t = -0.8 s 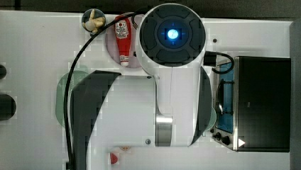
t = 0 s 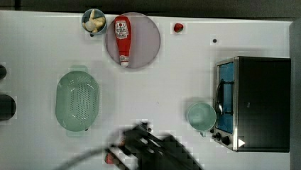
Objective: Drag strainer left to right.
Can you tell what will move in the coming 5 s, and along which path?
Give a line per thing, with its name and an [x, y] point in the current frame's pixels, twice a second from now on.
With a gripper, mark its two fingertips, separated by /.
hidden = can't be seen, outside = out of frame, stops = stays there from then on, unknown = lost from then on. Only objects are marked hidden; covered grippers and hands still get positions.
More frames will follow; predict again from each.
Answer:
green oval strainer: [78, 101] [78, 101] [78, 101] [78, 101] [78, 101] [78, 101] [79, 101] [89, 102] [107, 100] [126, 97] [141, 97]
gripper: [172, 164]/[144, 133] [93, 121]/[70, 102] [66, 128]/[54, 109] [74, 119]/[69, 99] [80, 118]/[78, 99] [89, 113]/[89, 94] [94, 109]/[94, 90] [104, 115]/[104, 96] [121, 109]/[123, 90] [142, 105]/[143, 86] [155, 107]/[156, 88]

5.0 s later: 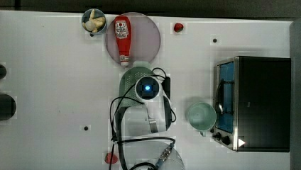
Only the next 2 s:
green oval strainer: [140, 97] [154, 98] [166, 100] stops
gripper: [153, 107]/[154, 88] [168, 109]/[169, 90] [178, 111]/[178, 92] [178, 110]/[176, 92] [174, 103]/[162, 84]

